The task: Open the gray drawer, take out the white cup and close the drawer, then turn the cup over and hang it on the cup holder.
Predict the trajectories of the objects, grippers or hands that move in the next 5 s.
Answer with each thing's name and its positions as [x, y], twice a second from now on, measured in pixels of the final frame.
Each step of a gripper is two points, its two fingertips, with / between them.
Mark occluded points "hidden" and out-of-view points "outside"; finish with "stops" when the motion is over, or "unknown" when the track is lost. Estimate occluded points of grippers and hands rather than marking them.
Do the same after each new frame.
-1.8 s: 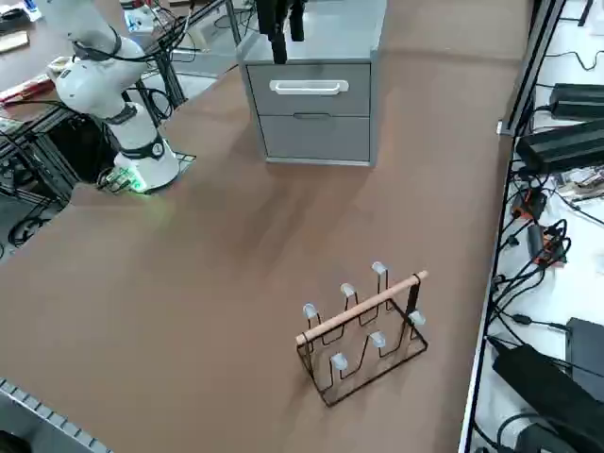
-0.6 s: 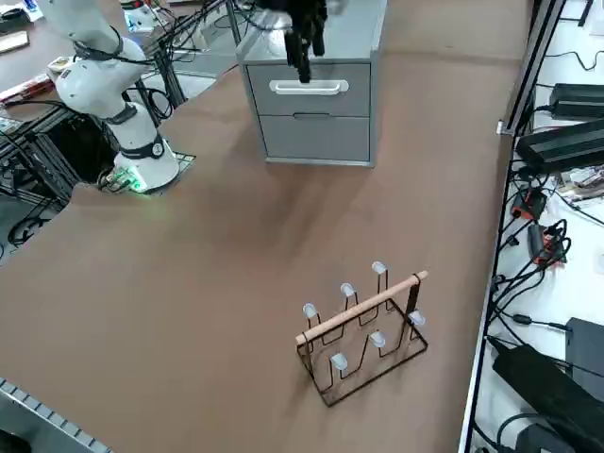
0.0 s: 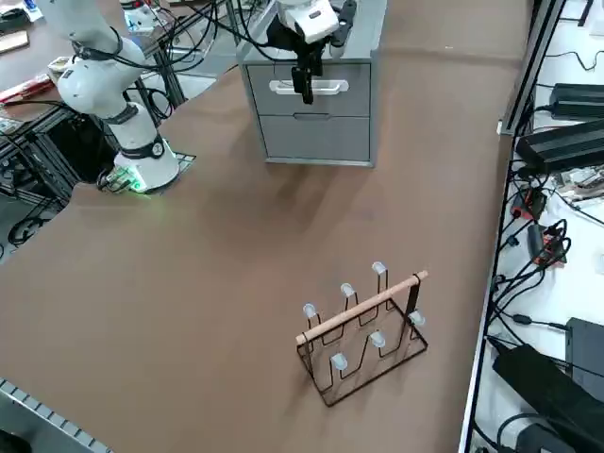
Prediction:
gray drawer with white handle: [309, 90] [309, 90] [309, 90] [309, 90] [308, 91] [308, 93] [303, 100] [298, 108] [295, 115] stops
gripper: [309, 102]/[319, 74] [311, 106]/[320, 79] [311, 112]/[320, 84] [310, 116]/[320, 88] [311, 118]/[321, 89] [311, 123]/[320, 94] [304, 147]/[313, 115] [298, 160]/[307, 128] [288, 173]/[300, 141] [285, 162]/[297, 129] [290, 115]/[299, 80]

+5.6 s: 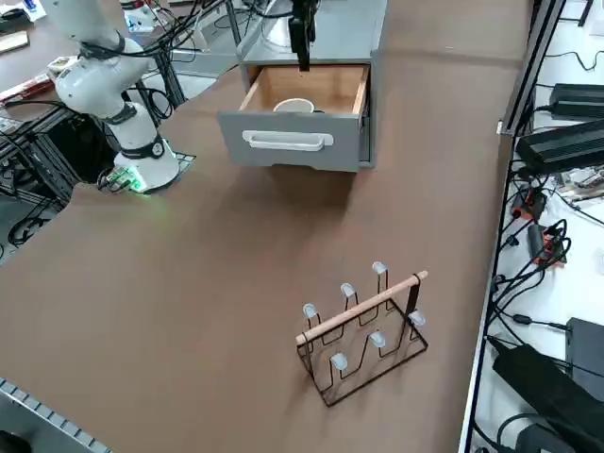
white cup with black handle: [296, 118] [296, 118] [296, 118] [296, 118] [296, 118] [296, 118] [298, 119] [299, 120] [299, 93] [298, 66] [274, 102]
gripper: [304, 69]/[310, 41] [302, 72]/[298, 48] [301, 91]/[288, 71] [298, 98]/[279, 80] [299, 104]/[278, 89] [296, 115]/[275, 103] [292, 121]/[274, 111] [286, 119]/[283, 117] [289, 92]/[288, 91] [288, 51]/[287, 50] [270, 35]/[270, 34]

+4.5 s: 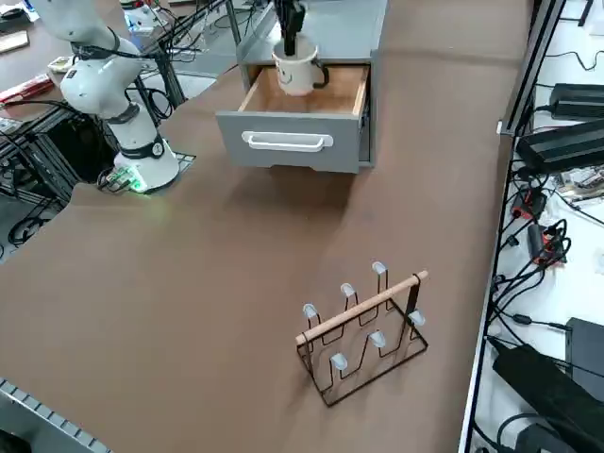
white cup with black handle: [298, 66] [274, 102] [249, 138] [233, 173] [244, 204] [255, 235] [262, 252] stops
gripper: [288, 51]/[287, 50] [270, 35]/[270, 34] [243, 87]/[245, 86] [248, 159]/[250, 157] [264, 211]/[266, 211] [274, 234]/[276, 234] [280, 245]/[283, 244] [280, 245]/[296, 242] [267, 212]/[306, 205] [266, 190]/[302, 174] [270, 179]/[297, 152]

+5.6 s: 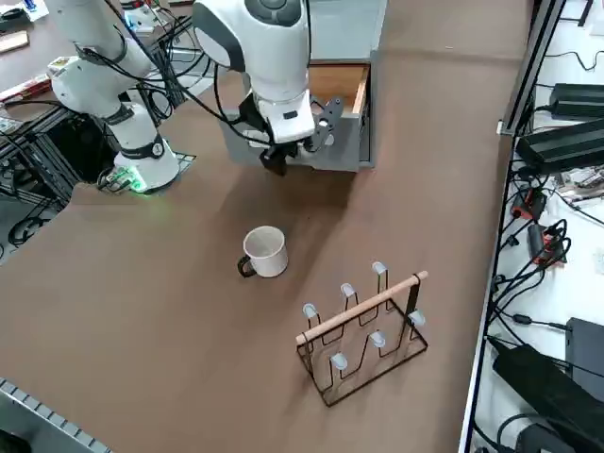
gray drawer with white handle: [293, 118] [296, 113] [299, 107] [303, 101] [306, 96] [307, 93] stops
gripper: [281, 173]/[292, 155] [295, 154]/[295, 154] [303, 134]/[303, 134] [305, 120]/[305, 120] [308, 110]/[308, 110] [310, 103]/[310, 102] [318, 98]/[318, 96] [324, 87]/[326, 78] [294, 127]/[305, 104] [263, 180]/[282, 151] [243, 219]/[254, 186]

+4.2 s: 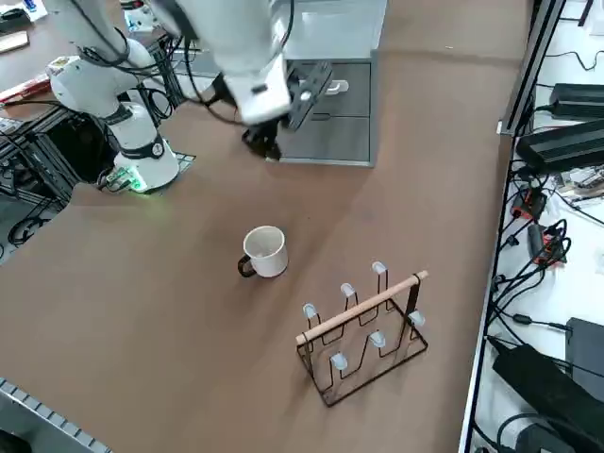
gripper: [277, 155]/[294, 128] [254, 201]/[271, 171] [233, 237]/[234, 204] [233, 252]/[221, 224] [237, 254]/[216, 229] [237, 262]/[216, 239] [236, 269]/[215, 248] [249, 274]/[229, 253] [251, 275]/[232, 255] [255, 274]/[238, 255] [258, 273]/[244, 257]

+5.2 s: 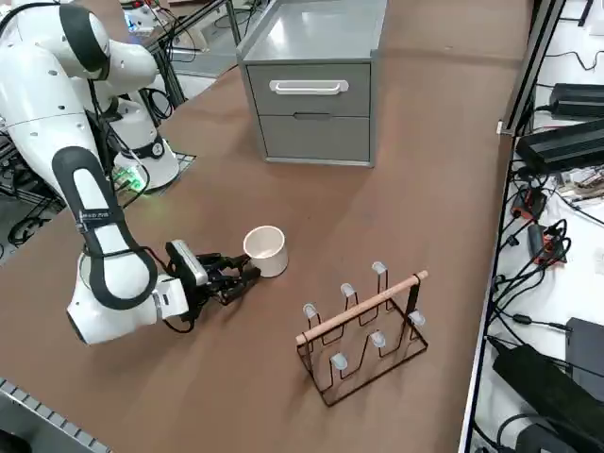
white cup with black handle: [264, 252] [270, 253] [273, 253] [271, 253] [289, 233] [298, 217] [303, 208] [305, 210] [304, 221] [309, 218] [315, 215]
gripper: [258, 271]/[247, 258] [257, 269]/[253, 264] [263, 270]/[259, 264] [253, 268]/[248, 261] [265, 246]/[263, 237] [273, 224]/[272, 215] [278, 212]/[278, 203] [279, 213]/[280, 204] [280, 221]/[283, 213] [285, 215]/[288, 208] [294, 211]/[298, 205]

